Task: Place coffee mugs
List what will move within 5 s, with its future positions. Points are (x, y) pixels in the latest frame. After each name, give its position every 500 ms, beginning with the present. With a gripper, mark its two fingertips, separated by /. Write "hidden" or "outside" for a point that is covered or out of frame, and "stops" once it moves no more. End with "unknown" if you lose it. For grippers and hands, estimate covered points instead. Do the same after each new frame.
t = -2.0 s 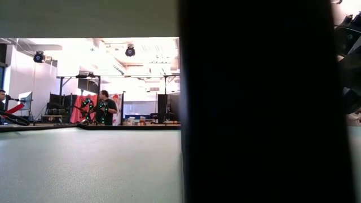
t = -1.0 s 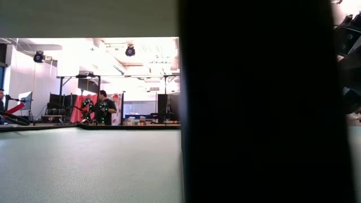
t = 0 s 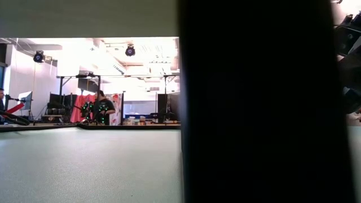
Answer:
left gripper: outside (86, 42)/(84, 34) (90, 48)/(88, 41) (91, 57)/(91, 51) stops

